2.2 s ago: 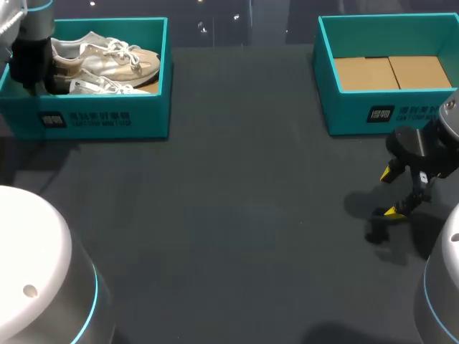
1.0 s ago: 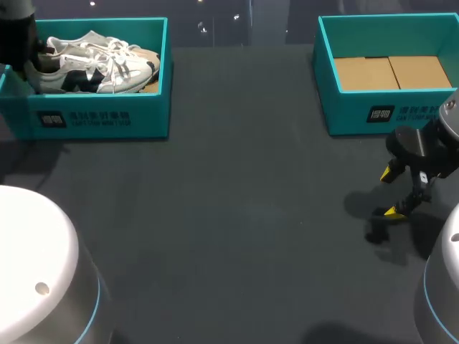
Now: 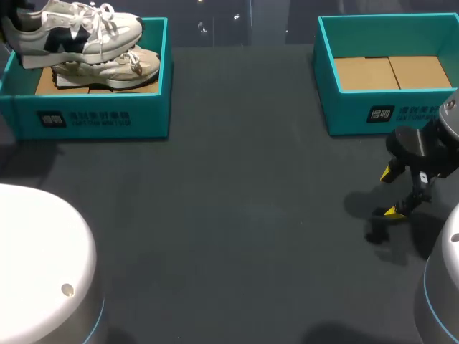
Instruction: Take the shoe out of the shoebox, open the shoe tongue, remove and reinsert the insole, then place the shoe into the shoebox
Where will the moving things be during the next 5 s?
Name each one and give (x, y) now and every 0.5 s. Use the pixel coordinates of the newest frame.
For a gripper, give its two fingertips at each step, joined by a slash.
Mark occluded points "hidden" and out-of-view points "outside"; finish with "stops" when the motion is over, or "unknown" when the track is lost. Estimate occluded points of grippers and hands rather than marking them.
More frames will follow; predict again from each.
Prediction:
white and navy sneaker: (73, 37) (72, 27) (98, 49) (124, 71) (166, 118) (207, 158) (227, 183) (247, 209) (254, 211) (260, 214) (266, 218)
robot's left gripper: (12, 42)/(6, 41) (7, 27)/(0, 26) (24, 40)/(17, 39) (53, 74)/(45, 73) (90, 116)/(82, 115) (127, 151)/(119, 149) (152, 178)/(144, 177) (171, 197)/(164, 195) (177, 195)/(170, 194) (189, 204)/(183, 202) (198, 208)/(192, 206)

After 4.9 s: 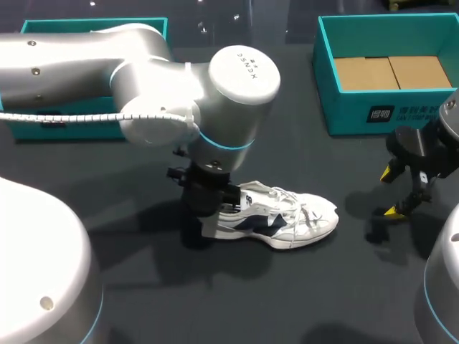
robot's left gripper: (197, 208)/(191, 206) (199, 211)/(193, 210) (200, 213)/(192, 210) (218, 210)/(184, 204) (211, 195)/(169, 196) (194, 183)/(152, 194) (188, 169)/(148, 189) (172, 166)/(142, 195) (162, 169)/(143, 201) (155, 174)/(144, 205) (145, 189)/(139, 220)

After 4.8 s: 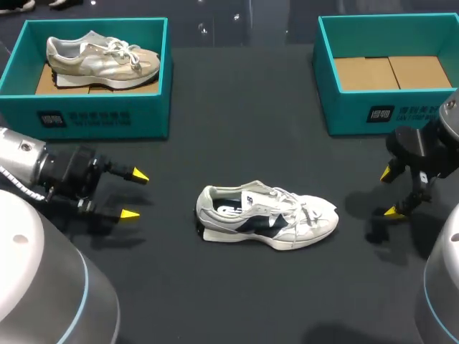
robot's left gripper: (147, 185)/(139, 216) (145, 192)/(138, 224) (150, 195)/(144, 226) (159, 198)/(154, 229) (172, 197)/(169, 228) (184, 198)/(182, 229) (195, 200)/(193, 232) (203, 201)/(201, 232) (209, 199)/(207, 230) (216, 200)/(213, 232) (224, 202)/(220, 234)

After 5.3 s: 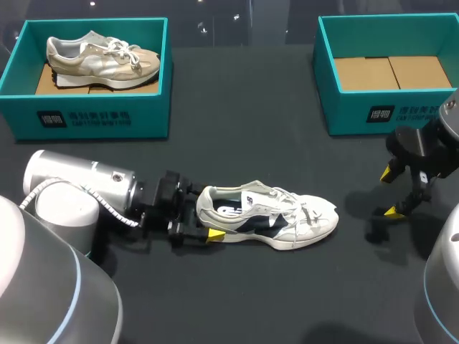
robot's right gripper: (389, 216)/(385, 185) (389, 216)/(385, 185) (389, 216)/(385, 185) (389, 216)/(385, 185) (388, 216)/(384, 185) (351, 195)/(364, 174) (296, 181)/(330, 169) (272, 181)/(309, 166) (248, 188)/(288, 176) (216, 199)/(259, 187) (209, 209)/(251, 196)

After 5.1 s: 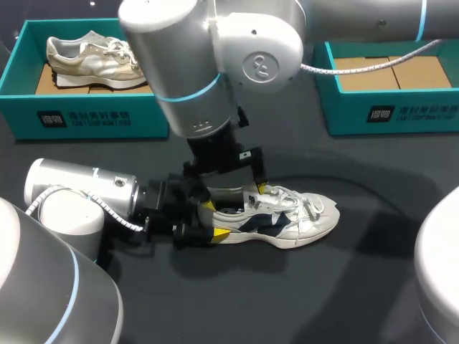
robot's right gripper: (213, 208)/(255, 195) (230, 203)/(271, 192) (235, 205)/(275, 195) (237, 206)/(274, 196) (251, 205)/(272, 199) (249, 210)/(272, 203) (254, 209)/(270, 205) (257, 206)/(272, 203) (256, 205)/(271, 201) (267, 197)/(268, 197) (280, 194)/(282, 193)

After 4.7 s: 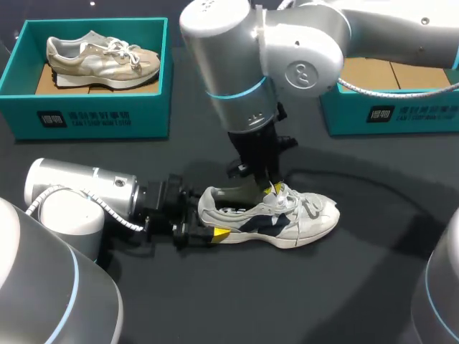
robot's right gripper: (272, 195)/(273, 194) (283, 194)/(284, 194) (305, 194)/(306, 193) (319, 198)/(324, 196) (323, 205)/(338, 201) (326, 199)/(342, 196) (312, 179)/(326, 170) (287, 147)/(287, 147) (270, 151)/(270, 151) (257, 164)/(257, 164) (232, 179)/(232, 179)

